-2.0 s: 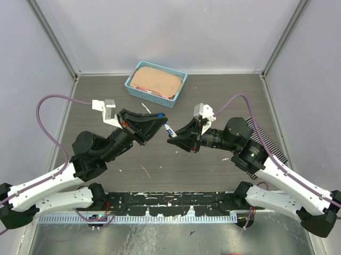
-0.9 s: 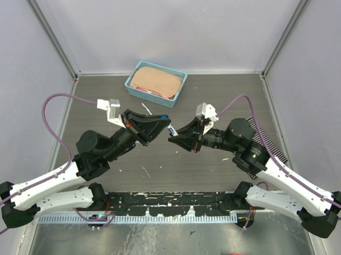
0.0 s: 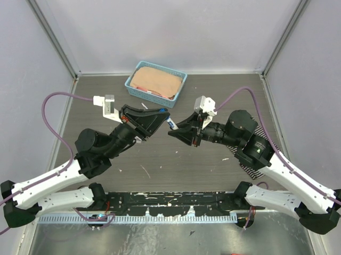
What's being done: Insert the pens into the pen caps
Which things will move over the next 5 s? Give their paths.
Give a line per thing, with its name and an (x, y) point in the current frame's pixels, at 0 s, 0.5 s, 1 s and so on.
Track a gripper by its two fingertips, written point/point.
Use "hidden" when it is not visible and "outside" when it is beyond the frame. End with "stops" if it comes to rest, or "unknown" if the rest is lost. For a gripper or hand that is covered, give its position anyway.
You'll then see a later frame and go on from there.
white marker with blue label: (173, 125) (174, 124) (174, 122) (175, 121) (175, 121) (179, 132) (179, 135) (179, 134) (181, 129) (183, 124) (184, 121)
blue marker cap: (164, 113) (165, 112) (166, 110) (166, 109) (167, 110) (171, 121) (171, 123) (171, 121) (175, 116) (179, 111) (182, 109)
robot's left gripper: (170, 112)/(170, 113) (171, 112)/(171, 113) (172, 110)/(172, 111) (172, 111)/(173, 111) (172, 110)/(172, 110) (178, 121)/(178, 123) (177, 127)/(177, 128) (176, 124)/(178, 130) (178, 128)/(181, 139) (177, 126)/(181, 138) (178, 124)/(182, 137)
robot's right gripper: (169, 130)/(170, 126) (170, 128)/(172, 124) (170, 127)/(172, 124) (172, 125)/(174, 122) (172, 125)/(174, 121) (175, 137)/(176, 133) (173, 142)/(174, 138) (171, 136)/(172, 132) (173, 128)/(174, 123) (174, 126)/(175, 122) (175, 125)/(176, 120)

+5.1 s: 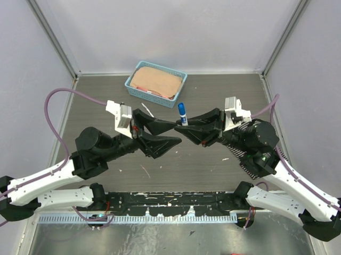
white marker with blue label: (184, 121) (190, 124) (183, 123) (181, 124) (178, 124) (176, 124) (174, 125) (174, 122) (173, 121) (169, 124) (173, 129)
blue marker cap: (182, 109) (188, 112) (179, 111) (177, 113) (174, 114) (172, 113) (169, 111) (170, 107) (171, 105) (170, 107) (177, 114)
robot's left gripper: (177, 125)/(181, 138) (164, 125)/(168, 140) (178, 120)/(183, 135) (170, 115)/(175, 131) (183, 122)/(184, 125) (183, 122)/(183, 122) (180, 122)/(180, 122) (180, 121)/(183, 128) (184, 126)/(184, 126) (175, 129)/(175, 130) (178, 137)/(178, 137)
robot's right gripper: (175, 125)/(176, 121) (180, 128)/(181, 124) (175, 129)/(175, 124) (173, 130)/(174, 126) (169, 132)/(170, 128) (170, 135)/(171, 126) (174, 138)/(174, 135) (173, 136)/(173, 133) (173, 135)/(173, 131) (186, 136)/(194, 124) (186, 108)/(196, 102)

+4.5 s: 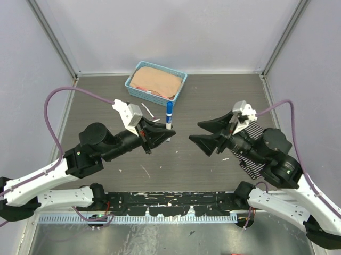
white marker with blue label: (168, 124) (173, 130) (177, 134) (176, 134) (177, 135) stops
blue marker cap: (169, 107) (177, 114) (183, 120) (182, 121) (184, 119) (186, 117) (188, 116) (187, 117) (186, 118) (184, 121) (184, 123)
robot's left gripper: (174, 129)/(174, 130) (178, 137)/(179, 138) (180, 139)/(180, 139) stops
robot's right gripper: (188, 134)/(196, 123) (184, 108)/(194, 102) (179, 108)/(184, 105) (178, 111)/(182, 108) (180, 111)/(182, 109) (187, 108)/(189, 106) (184, 108)/(187, 106) (184, 109)/(186, 108) (182, 111)/(185, 109) (180, 114)/(182, 113) (178, 117)/(180, 115)

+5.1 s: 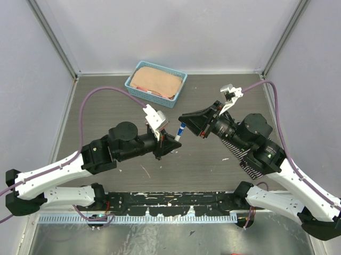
white marker with blue label: (177, 138) (177, 139) (177, 140) (175, 143) (173, 140) (171, 133) (173, 135) (158, 146) stops
blue marker cap: (184, 124) (183, 126) (183, 128) (181, 131) (178, 127) (175, 119) (178, 126) hidden hidden hidden (158, 135)
robot's left gripper: (179, 141)/(180, 141) (179, 141)/(180, 141) (180, 142)/(180, 142) (179, 143)/(179, 144) (176, 147)/(176, 148) (174, 135)/(174, 136) (169, 145)/(169, 145) (157, 149)/(158, 149) (154, 149)/(155, 149) (152, 148)/(156, 149) (152, 137)/(157, 137)
robot's right gripper: (178, 118)/(180, 116) (179, 120)/(181, 118) (177, 123)/(179, 122) (174, 126)/(176, 124) (171, 131)/(172, 129) (175, 131)/(183, 123) (186, 126)/(202, 121) (197, 132)/(212, 132) (200, 136)/(214, 136) stops

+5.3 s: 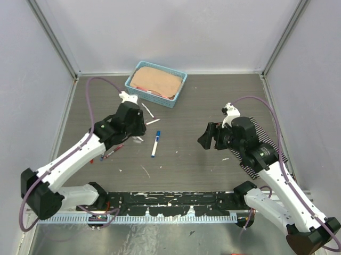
thin blue pen: (105, 150) (105, 150) (105, 150) (105, 150) (105, 150) (106, 149) (108, 146) (114, 140) (140, 133) (157, 129) (165, 128)
thin red pen: (114, 151) (114, 151) (114, 151) (114, 151) (115, 151) (116, 151) (121, 154) (126, 157) stops
robot's left gripper: (139, 128)/(145, 128) (111, 143)/(117, 140) (103, 144)/(110, 141) (100, 147)/(108, 143) (101, 147)/(107, 145) (103, 145)/(105, 144) (104, 143)/(105, 143) (112, 134)/(113, 134) (140, 123)/(140, 123) (161, 124)/(161, 124) (165, 125)/(165, 125)
robot's right gripper: (199, 140)/(214, 138) (195, 141)/(209, 139) (194, 144)/(208, 142) (193, 146)/(206, 143) (191, 147)/(204, 144) (191, 148)/(203, 144) (191, 148)/(203, 144) (192, 145)/(206, 142) (189, 138)/(201, 136) (166, 146)/(173, 142) (163, 143)/(166, 142)

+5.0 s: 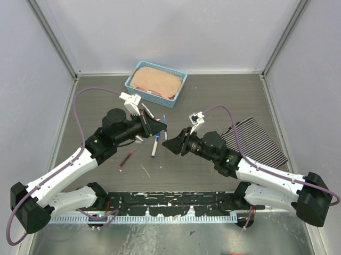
thin blue pen: (165, 127) (165, 126) (165, 125) (138, 127) (103, 130) (94, 135) (94, 136) (94, 137) (95, 137) (95, 136) (105, 133)
short white pen: (137, 137) (137, 137) (137, 137) (137, 137) (137, 137) (137, 137) (138, 136) (144, 133) hidden hidden (150, 131)
robot's left gripper: (165, 125)/(165, 125) (164, 125)/(168, 125) (168, 128)/(168, 128) (149, 122)/(149, 122) (104, 126)/(104, 126) (96, 135)/(96, 135) (96, 136)/(96, 136) (96, 136)/(96, 136) (96, 137)/(96, 137) (97, 136)/(97, 136) (106, 133)/(106, 133)
robot's right gripper: (163, 143)/(166, 142) (163, 140)/(163, 140) (162, 140)/(163, 139) (164, 139)/(172, 135) (146, 139)/(151, 135) (131, 135)/(135, 132) (128, 136)/(133, 133) (129, 137)/(133, 135) (130, 138)/(133, 136) (128, 133)/(130, 131) (160, 132)/(162, 131)

